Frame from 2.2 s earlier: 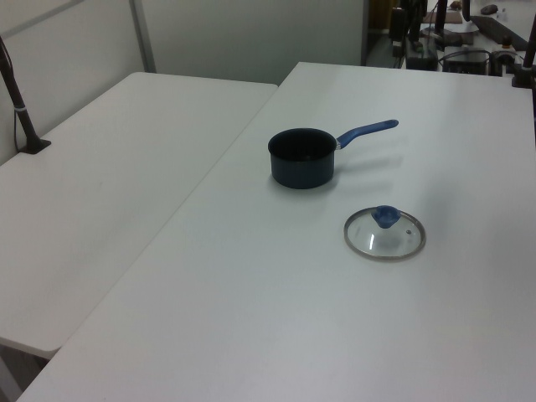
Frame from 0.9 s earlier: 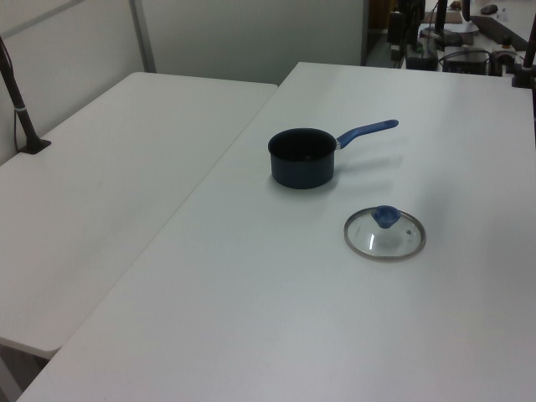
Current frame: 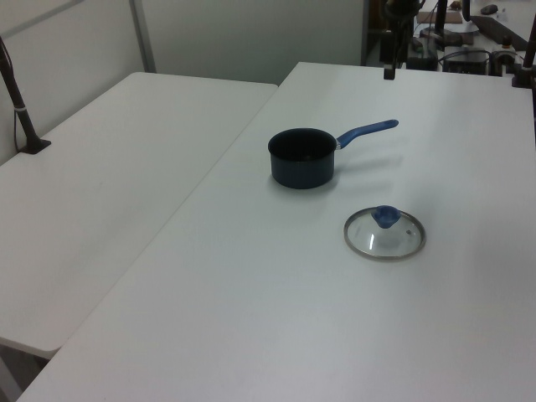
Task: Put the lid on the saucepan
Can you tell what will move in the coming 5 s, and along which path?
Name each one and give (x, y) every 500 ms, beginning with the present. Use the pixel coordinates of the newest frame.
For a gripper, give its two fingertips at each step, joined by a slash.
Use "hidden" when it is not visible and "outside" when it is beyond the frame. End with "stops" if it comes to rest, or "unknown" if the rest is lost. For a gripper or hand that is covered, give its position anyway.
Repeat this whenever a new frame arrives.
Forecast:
gripper: (401, 64)/(389, 80) (390, 97)/(380, 114) (383, 133)/(375, 153) (385, 170)/(375, 193) (391, 185)/(379, 208) (392, 193)/(377, 216) (387, 206)/(370, 229) (386, 208)/(370, 229) (386, 209)/(371, 229) (392, 201)/(376, 222) (399, 204)/(384, 225)

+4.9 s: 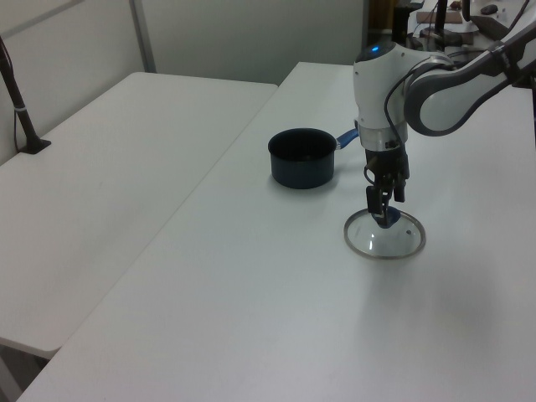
glass lid with blue knob: (385, 233) (385, 233) (385, 233) (384, 231) (386, 208) (393, 159) (377, 143) (352, 124) (337, 126) (326, 127) (318, 127)
gripper: (399, 203)/(383, 225) (398, 206)/(382, 227) (394, 212)/(381, 230) (393, 213)/(381, 229) (394, 195)/(382, 211) (402, 132)/(390, 146) (389, 122)/(375, 134) (366, 108)/(350, 116) (350, 110)/(331, 117) (341, 113)/(320, 119) (333, 113)/(311, 117)

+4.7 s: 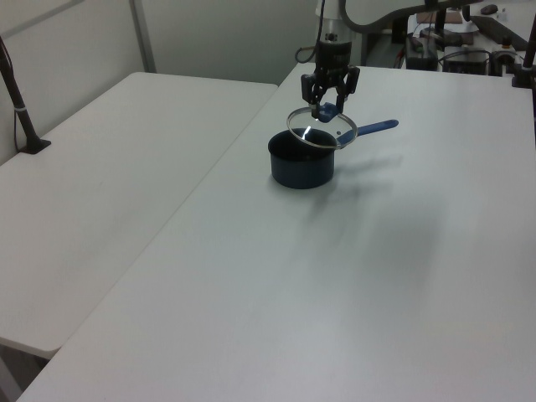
glass lid with blue knob: (322, 126) (316, 128) (315, 134) (313, 138) (311, 139) (308, 139) (307, 138) (304, 136) (301, 134) (298, 137) (296, 141)
gripper: (337, 113)/(316, 118) (331, 116)/(309, 119) (331, 125)/(308, 127) (328, 128)/(304, 129) (325, 128)/(302, 129) (324, 128)/(301, 129) (323, 128)/(299, 128) (320, 126)/(296, 126) (317, 124)/(294, 124) (313, 128)/(289, 127) (312, 133)/(289, 132)

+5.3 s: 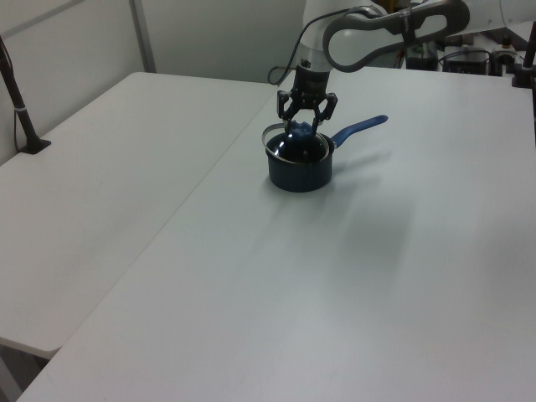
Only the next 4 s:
glass lid with blue knob: (296, 142) (298, 145) (305, 147) (314, 150) (318, 152) stops
dark saucepan with blue handle: (308, 157) (310, 157) (316, 159) (322, 162) stops
gripper: (312, 134)/(288, 133) (313, 135)/(289, 135) (319, 138)/(295, 139) (327, 139)/(303, 141) (332, 140)/(307, 143) (332, 139)/(307, 143) (345, 119)/(311, 126) (368, 88)/(346, 100) (410, 47)/(402, 58)

